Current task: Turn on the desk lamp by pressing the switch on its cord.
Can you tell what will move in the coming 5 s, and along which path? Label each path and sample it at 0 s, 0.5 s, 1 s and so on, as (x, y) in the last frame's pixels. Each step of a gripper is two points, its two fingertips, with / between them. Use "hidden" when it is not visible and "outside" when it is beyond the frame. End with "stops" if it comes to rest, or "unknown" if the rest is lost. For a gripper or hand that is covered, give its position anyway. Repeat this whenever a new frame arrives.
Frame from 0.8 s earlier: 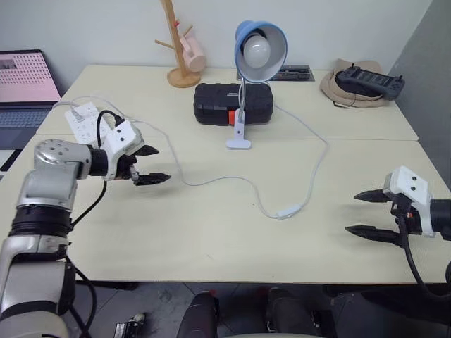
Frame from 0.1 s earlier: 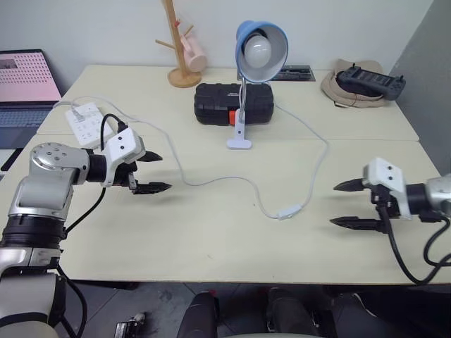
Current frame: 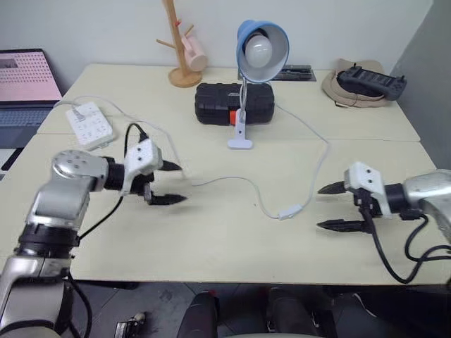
white inline cord switch: (289, 212) (289, 212) (289, 213) (284, 204) (276, 177) (271, 164) (267, 163) (268, 162) (270, 162) (271, 168) (273, 182)
left gripper: (182, 168)/(187, 198) (205, 188)/(206, 221) (210, 191)/(210, 225) (213, 184)/(216, 216) (227, 170)/(236, 189) (255, 163)/(261, 168) (268, 163)/(271, 165) (266, 162)/(269, 163) (263, 161)/(266, 163) (240, 169)/(245, 183) (206, 180)/(213, 210)
right gripper: (317, 192)/(316, 224) (294, 193)/(298, 224) (291, 202)/(295, 220) (289, 198)/(289, 207) (284, 177)/(280, 183) (280, 169)/(276, 172) (276, 169)/(273, 172) (278, 169)/(274, 172) (279, 169)/(275, 172) (280, 172)/(277, 177) (280, 180)/(278, 189)

